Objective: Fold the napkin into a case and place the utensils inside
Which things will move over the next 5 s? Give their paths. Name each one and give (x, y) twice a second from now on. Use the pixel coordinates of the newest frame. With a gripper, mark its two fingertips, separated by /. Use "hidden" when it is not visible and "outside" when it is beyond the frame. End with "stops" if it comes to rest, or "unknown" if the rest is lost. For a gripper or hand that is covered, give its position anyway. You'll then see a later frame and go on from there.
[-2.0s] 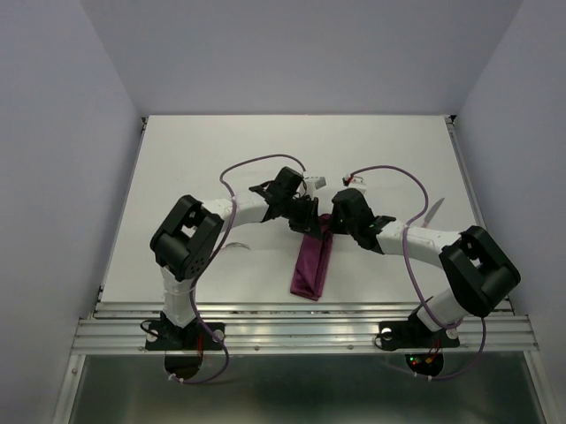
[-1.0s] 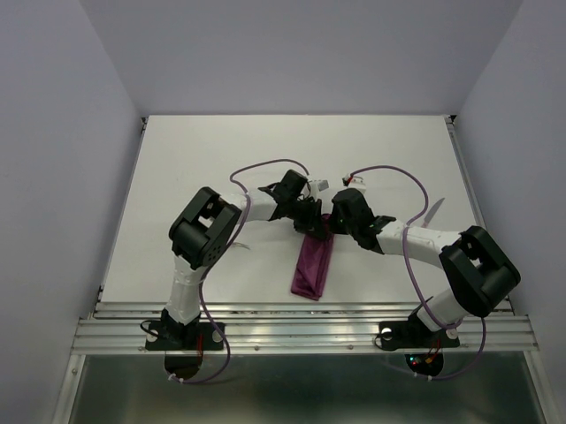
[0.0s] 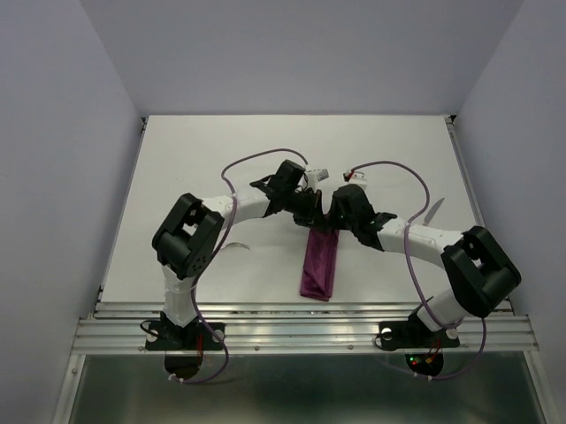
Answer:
purple napkin: (320, 258) (320, 258) (320, 258) (322, 257) (322, 251) (310, 225) (310, 225) (310, 226) (303, 230) stops
robot's left gripper: (328, 230)/(328, 230) (316, 237)/(316, 237) (309, 242)/(309, 242) (310, 241)/(310, 241) (311, 236)/(311, 236) (303, 204)/(303, 204) (299, 207)/(299, 207) (299, 210)/(299, 210) (305, 216)/(305, 216) (301, 236)/(301, 236) (301, 248)/(301, 248)
robot's right gripper: (328, 214)/(332, 215) (327, 220)/(342, 222) (329, 235)/(341, 237) (333, 239)/(337, 240) (336, 235)/(336, 235) (324, 208)/(333, 213) (317, 217)/(331, 224) (311, 227)/(320, 231) (313, 233)/(313, 233) stops

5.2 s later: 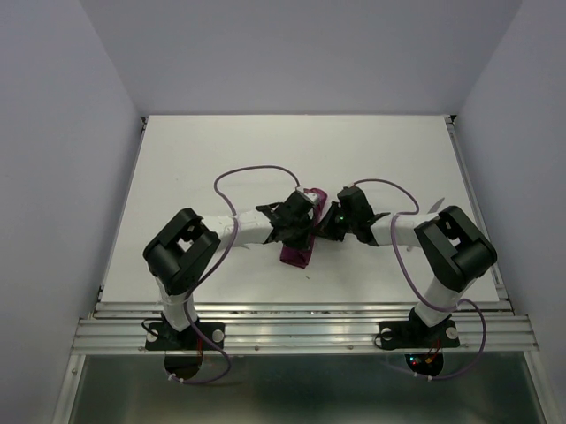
purple napkin: (303, 229) (302, 229) (302, 229) (302, 228) (305, 228) (321, 229) (342, 232) (347, 234) (342, 232) (335, 229) (335, 228)
robot's left gripper: (308, 248)/(308, 248) (315, 229)/(315, 229) (308, 220)/(326, 224) (304, 231)/(318, 235) (312, 229)/(312, 229) (327, 230)/(327, 230) (348, 233)/(348, 233) (344, 232)/(344, 232) (336, 229)/(336, 229) (320, 222)/(328, 221) (317, 213)/(317, 213)
robot's right gripper: (313, 231)/(313, 231) (321, 220)/(329, 226) (359, 211)/(372, 223) (359, 214)/(372, 225) (358, 215)/(372, 226) (361, 213)/(374, 224) (379, 197)/(392, 210) (384, 198)/(398, 212) (383, 200)/(397, 213) (365, 210)/(374, 215) (360, 206)/(360, 206)

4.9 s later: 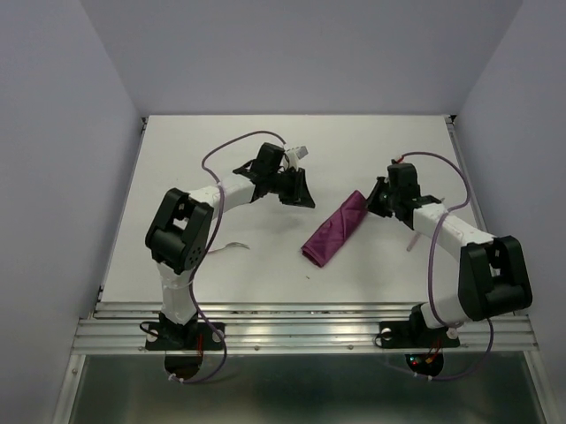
purple napkin: (335, 229) (335, 227) (333, 224) (333, 223) (333, 218) (334, 213) stops
pink-handled knife: (425, 223) (425, 223) (425, 223) (425, 223) (425, 223) (425, 223) (425, 223) (425, 221) (423, 219) (400, 197) (336, 180)
robot's left gripper: (313, 206)/(314, 206) (318, 239)/(318, 239) (310, 241)/(310, 241) (312, 233)/(312, 233) (312, 240)/(312, 240) (308, 217)/(308, 217) (298, 203)/(298, 203) (268, 201)/(275, 201) (254, 207)/(261, 206) (255, 201)/(262, 200) (227, 190)/(234, 187)
robot's right gripper: (362, 206)/(362, 206) (355, 202)/(355, 202) (352, 199)/(352, 199) (352, 194)/(352, 194) (355, 196)/(355, 196) (366, 197)/(366, 197) (367, 186)/(379, 194) (417, 212)/(432, 229) (417, 221)/(418, 222) (401, 209)/(401, 209) (329, 170)/(329, 169)

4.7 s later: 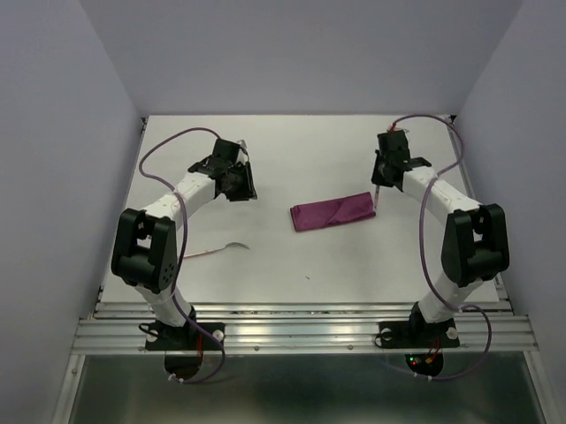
pink-handled knife: (379, 178) (298, 181) (255, 209) (243, 219) (241, 220) (241, 220) (241, 220) (241, 220) (240, 217) (246, 201) (272, 189)
pink-handled fork: (213, 251) (213, 251) (213, 251) (213, 251) (213, 251) (213, 251) (213, 251) (214, 251) (217, 253) (228, 260) (228, 260)
robot's left gripper: (248, 198)/(255, 196) (213, 184)/(220, 181) (197, 182)/(203, 178) (199, 191)/(208, 186) (231, 199)/(241, 196) (225, 196)/(236, 192) (222, 195)/(241, 191) (241, 212)/(255, 211) (240, 213)/(244, 213) (244, 187)/(244, 187) (283, 180)/(283, 180)
robot's right gripper: (381, 180)/(381, 180) (298, 181)/(298, 181) (251, 207)/(251, 207) (249, 213)/(256, 201) (274, 207)/(282, 203) (265, 224)/(267, 223) (263, 197)/(266, 196) (296, 185)/(302, 184) (303, 189)/(309, 188) (306, 189)/(312, 188) (368, 181)/(374, 183)

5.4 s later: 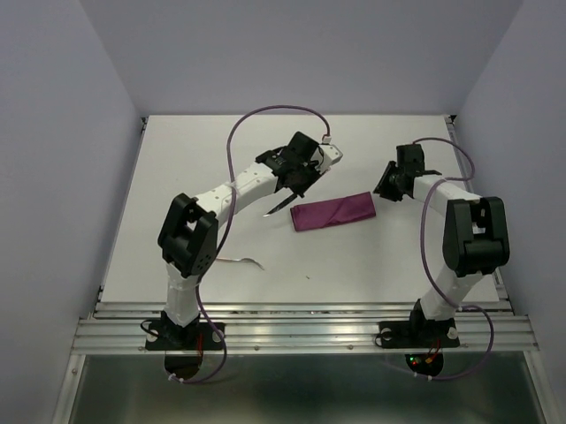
purple napkin: (333, 212) (328, 212) (319, 212) (312, 213) stops
pink-handled knife: (296, 194) (290, 204) (290, 214) (290, 221) (287, 227) (288, 224) (289, 222) (285, 225) (283, 224) stops
robot's left gripper: (304, 188)/(304, 188) (297, 198)/(297, 198) (298, 210)/(298, 210) (298, 219)/(298, 219) (294, 225)/(294, 225) (293, 221)/(293, 221) (297, 218)/(297, 218) (290, 221)/(290, 221) stops
robot's right gripper: (374, 191)/(378, 194) (370, 199)/(372, 200) (342, 184)/(344, 185) stops

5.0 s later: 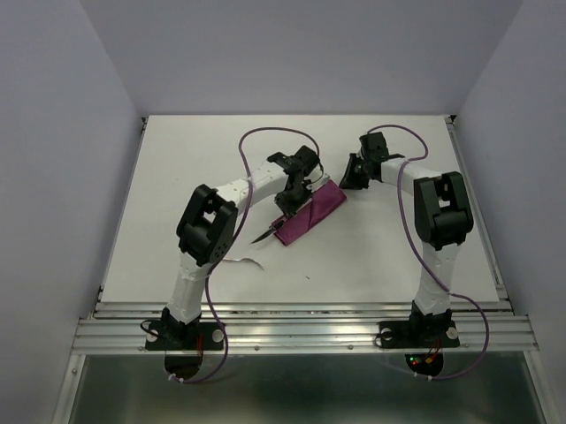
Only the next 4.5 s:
pink-handled knife: (282, 222) (283, 222) (282, 222) (284, 225) (288, 221) (293, 218) (297, 216) (300, 212) stops
robot's left gripper: (289, 217)/(289, 217) (290, 219)/(290, 219) (288, 219)/(288, 219) (290, 223)/(290, 223) (295, 217)/(295, 217) (301, 213)/(301, 213) (305, 212)/(305, 212) (308, 208)/(308, 208) stops

